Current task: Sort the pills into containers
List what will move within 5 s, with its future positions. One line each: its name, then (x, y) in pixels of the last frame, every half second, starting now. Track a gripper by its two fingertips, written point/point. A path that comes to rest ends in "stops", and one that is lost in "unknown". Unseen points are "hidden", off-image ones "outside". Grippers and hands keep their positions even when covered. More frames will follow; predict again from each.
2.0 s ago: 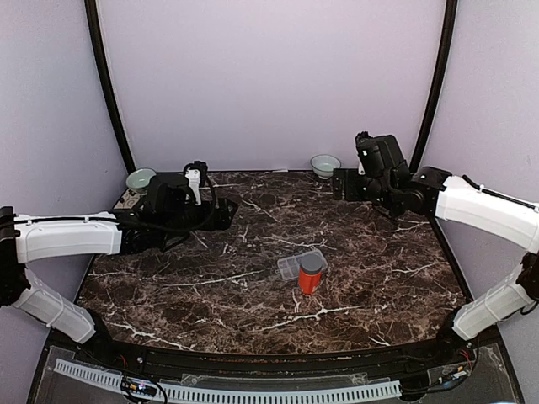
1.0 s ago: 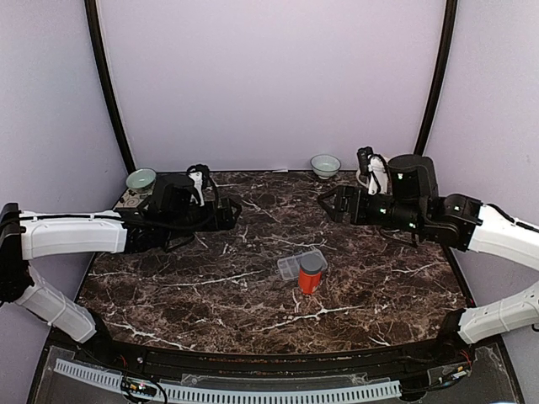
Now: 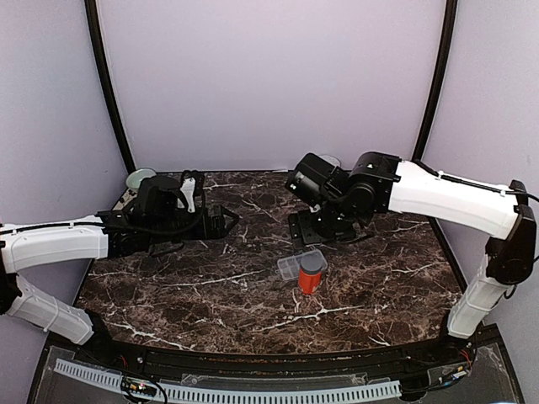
robot's left gripper: (210, 221)/(237, 219) (210, 225)/(236, 222) (209, 227)/(236, 225) (222, 225)/(247, 221) (228, 223)/(252, 219) (228, 222)/(252, 220) (225, 219)/(249, 217) (223, 221)/(248, 219) (224, 222)/(248, 220) (225, 220)/(249, 217) (228, 217)/(251, 212)
robot's right gripper: (294, 240)/(328, 235) (289, 261)/(326, 255) (294, 256)/(329, 251) (298, 228)/(333, 237) (307, 255)/(341, 269) (301, 248)/(331, 266) (298, 254)/(327, 272) (297, 254)/(319, 268) (300, 252)/(317, 262) (303, 245)/(316, 250) (305, 227)/(317, 231)

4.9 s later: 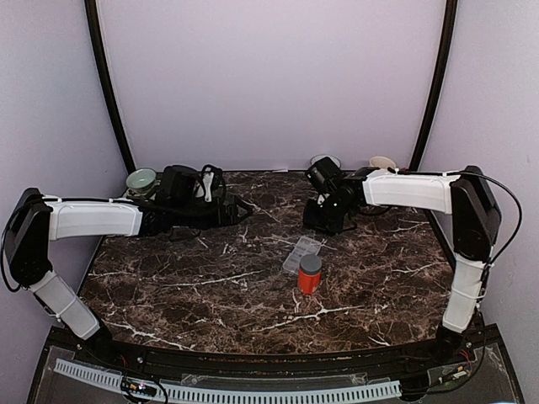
clear plastic pill organizer: (302, 255) (298, 255) (293, 254) (289, 254) (284, 253) (284, 253) (284, 253) (282, 253) (270, 250) (256, 247) (253, 247)
robot's left gripper: (228, 217)/(251, 212) (233, 219)/(256, 215) (238, 230)/(259, 227) (237, 231)/(258, 229) (230, 231)/(252, 229) (248, 226)/(269, 224) (258, 237)/(273, 234) (259, 237)/(271, 235) (255, 241)/(267, 239) (239, 242)/(252, 239) (221, 229)/(238, 224)
robot's right gripper: (305, 227)/(317, 231) (311, 239)/(338, 245) (324, 253)/(338, 255) (306, 238)/(320, 241) (277, 234)/(292, 235) (317, 219)/(330, 220) (322, 250)/(325, 250) (309, 260)/(313, 261) (294, 253)/(297, 253) (279, 245)/(283, 245) (283, 220)/(302, 220)

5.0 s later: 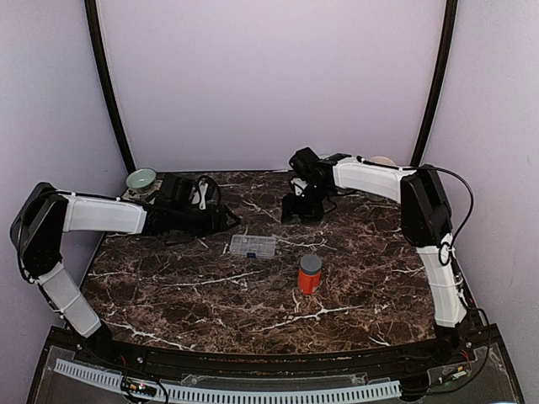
clear plastic pill organizer: (253, 247) (253, 247) (253, 247) (253, 247) (253, 247) (253, 247) (253, 248) (254, 247) (256, 242) (258, 238) (262, 239)
robot's left gripper: (222, 227)/(239, 222) (226, 243)/(241, 234) (229, 245)/(242, 236) (230, 246)/(242, 237) (230, 248)/(242, 239) (230, 249)/(242, 240) (230, 249)/(242, 240) (230, 250)/(242, 240) (232, 252)/(244, 242) (233, 248)/(245, 236) (238, 232)/(251, 223)
robot's right gripper: (282, 222)/(301, 223) (279, 219)/(299, 218) (276, 241)/(293, 242) (271, 247)/(284, 250) (272, 248)/(280, 251) (273, 246)/(279, 249) (276, 245)/(277, 245) (279, 245)/(279, 245) (280, 236)/(280, 236) (282, 230)/(282, 230) (285, 227)/(285, 227)

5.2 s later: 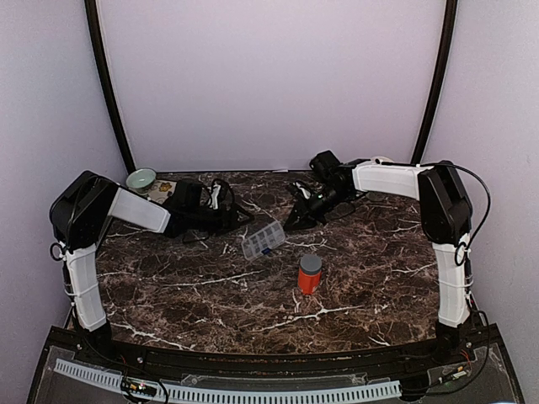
clear plastic pill organizer: (264, 240) (264, 238) (265, 238) (267, 240) (268, 242) (267, 241) (266, 238) (266, 227) (267, 212) (273, 192) (279, 190)
robot's left gripper: (240, 225)/(253, 219) (254, 228)/(261, 225) (260, 233)/(262, 229) (261, 234)/(261, 231) (262, 241)/(263, 235) (265, 240)/(266, 234) (267, 240)/(267, 237) (268, 229)/(267, 226) (270, 211)/(268, 207) (277, 192)/(276, 188) (282, 192)/(280, 188)
robot's right gripper: (286, 229)/(286, 229) (286, 227)/(286, 227) (283, 220)/(283, 220) (282, 217)/(282, 217) (280, 217)/(280, 217) (278, 217)/(278, 217) (277, 213)/(277, 213) (274, 205)/(282, 210) (290, 185)/(298, 194) (291, 190)/(298, 200) (293, 185)/(297, 195)

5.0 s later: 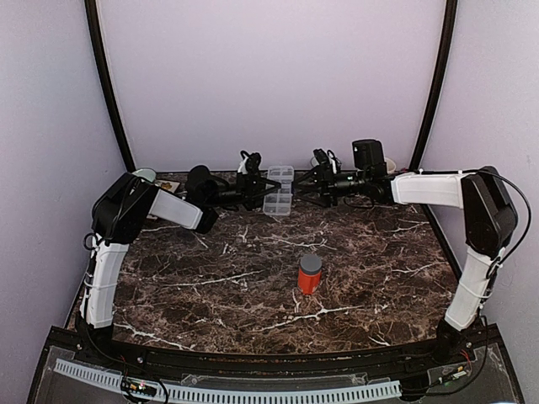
clear plastic pill organizer: (279, 190) (281, 189) (283, 189) (285, 192) (286, 195) (286, 199) (286, 204) (281, 207) (277, 208) stops
robot's left gripper: (282, 191)/(280, 188) (285, 190)/(283, 186) (285, 189)/(284, 185) (286, 191)/(285, 188) (287, 195)/(286, 192) (287, 200)/(286, 197) (287, 205)/(286, 201) (284, 208)/(283, 204) (278, 211)/(278, 208) stops
robot's right gripper: (293, 186)/(297, 196) (292, 182)/(295, 192) (293, 186)/(295, 191) (296, 190)/(297, 194) (297, 194)/(299, 197) (299, 199)/(301, 202) (299, 203)/(301, 206) (302, 206)/(304, 209) (303, 206)/(309, 212) (297, 209)/(305, 219) (291, 208)/(298, 219)

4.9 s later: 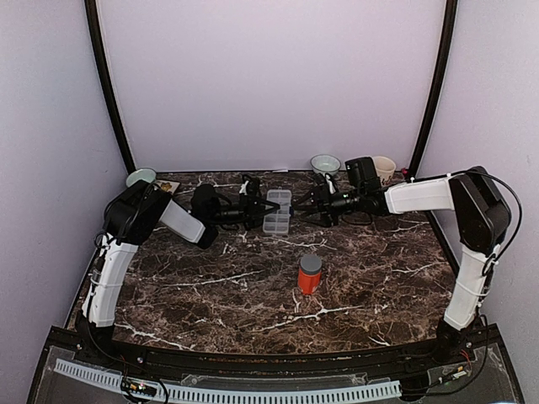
clear plastic pill organizer: (277, 211) (278, 212) (279, 212) (279, 214) (278, 217) (276, 222) (274, 228) (275, 234) (278, 240) (283, 238) (283, 236)
robot's left gripper: (279, 213)/(279, 209) (280, 214)/(280, 209) (281, 213)/(280, 209) (281, 213)/(280, 209) (280, 218)/(279, 214) (278, 224)/(278, 220) (278, 229)/(278, 224) (276, 238)/(278, 228) (273, 238)/(277, 227) (264, 236)/(271, 225) (260, 230)/(269, 219)
robot's right gripper: (293, 208)/(299, 218) (289, 207)/(295, 217) (287, 206)/(292, 217) (289, 212)/(292, 216) (292, 218)/(293, 221) (292, 223)/(292, 223) (291, 228)/(291, 228) (288, 230)/(288, 230) (289, 233)/(289, 233) (291, 231)/(291, 231) (291, 225)/(291, 225)

